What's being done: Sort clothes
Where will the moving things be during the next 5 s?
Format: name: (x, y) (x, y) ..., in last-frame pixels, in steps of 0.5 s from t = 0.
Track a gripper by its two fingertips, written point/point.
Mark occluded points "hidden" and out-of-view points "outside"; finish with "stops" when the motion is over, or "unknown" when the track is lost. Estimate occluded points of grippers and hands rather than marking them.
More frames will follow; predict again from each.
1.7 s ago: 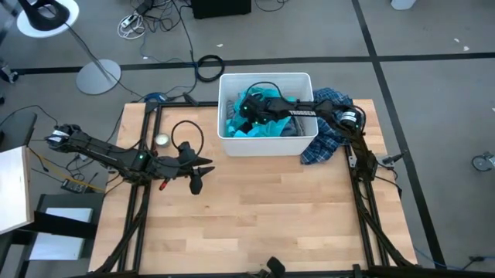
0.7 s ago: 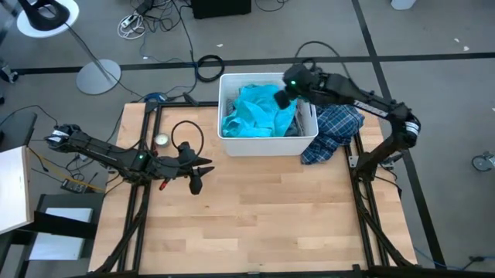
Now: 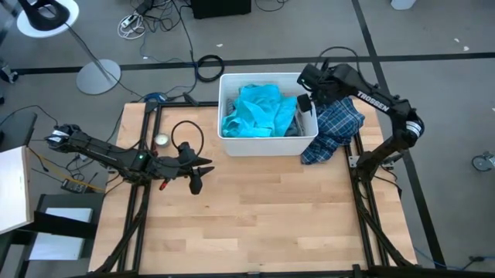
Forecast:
white plastic bin: (267, 114) (252, 116) (238, 117) (224, 118) stops
blue plaid garment: (330, 126) (325, 126) (320, 126) (316, 127) (316, 125) (317, 124) (298, 109) (280, 93) (262, 82) (251, 91) (240, 101)
turquoise garment: (258, 113) (245, 114) (232, 115) (219, 116) stops
robot's right gripper: (319, 101)/(322, 100) (289, 112)/(289, 112) (308, 108)/(310, 107) (318, 120)/(325, 117) (311, 130)/(321, 126) (308, 127)/(320, 124) (296, 134)/(298, 133) (292, 104)/(293, 102) (253, 76)/(254, 74) (228, 106)/(229, 104) (230, 121)/(234, 113)

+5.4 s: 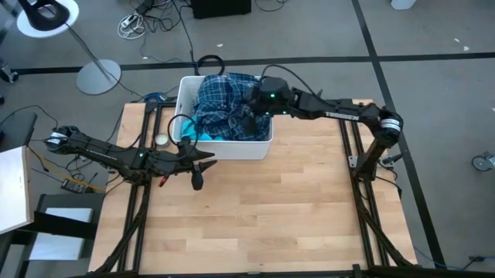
white plastic bin: (224, 118) (224, 118) (224, 119) (225, 119) (226, 120) (226, 120) (226, 120) (226, 120) (229, 119) (234, 117) (237, 116)
blue plaid garment: (230, 108) (230, 108) (233, 112) (235, 115) (235, 113) (235, 112) (235, 112) (235, 112) (238, 111) (242, 109) (245, 108)
turquoise garment: (217, 118) (217, 118) (218, 120) (218, 121) (219, 121) (219, 121) (219, 121) (219, 121) (222, 120) (226, 119) (229, 118)
robot's left gripper: (214, 154)/(217, 160) (216, 156)/(218, 162) (216, 156)/(218, 162) (216, 157)/(218, 163) (216, 156)/(218, 162) (216, 156)/(218, 163) (204, 165)/(206, 171) (199, 169)/(200, 174) (196, 163)/(198, 168) (209, 169)/(208, 175) (207, 169)/(206, 175)
robot's right gripper: (232, 115)/(236, 103) (223, 85)/(223, 84) (219, 107)/(219, 107) (222, 115)/(222, 115) (235, 96)/(236, 96) (289, 119)/(289, 119) (298, 148)/(298, 148) (292, 165)/(292, 165) (289, 164)/(289, 164) stops

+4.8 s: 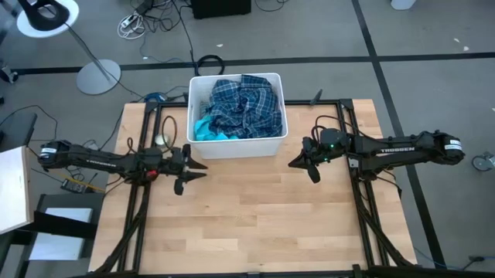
robot's left gripper: (208, 168)/(207, 175) (205, 165)/(204, 171) (195, 163)/(194, 170) (194, 164)/(193, 170) (194, 164)/(193, 170) (195, 164)/(193, 171) (194, 165)/(193, 171) (194, 165)/(193, 171) (195, 159)/(195, 165) stops
robot's right gripper: (288, 166)/(288, 165) (292, 165)/(292, 164) (300, 162)/(300, 162) (301, 154)/(301, 154) (306, 148)/(306, 147) (308, 153)/(308, 153) (309, 163)/(309, 163) (309, 164)/(309, 163) (309, 164)/(309, 163) (309, 163)/(309, 163) (327, 127)/(327, 127)

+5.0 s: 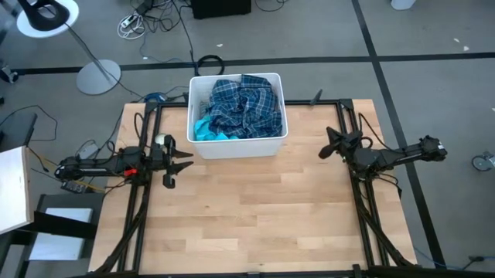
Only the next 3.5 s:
robot's right gripper: (327, 127)/(327, 127) (323, 129)/(323, 129) (323, 129)/(323, 129) (313, 140)/(313, 139) stops

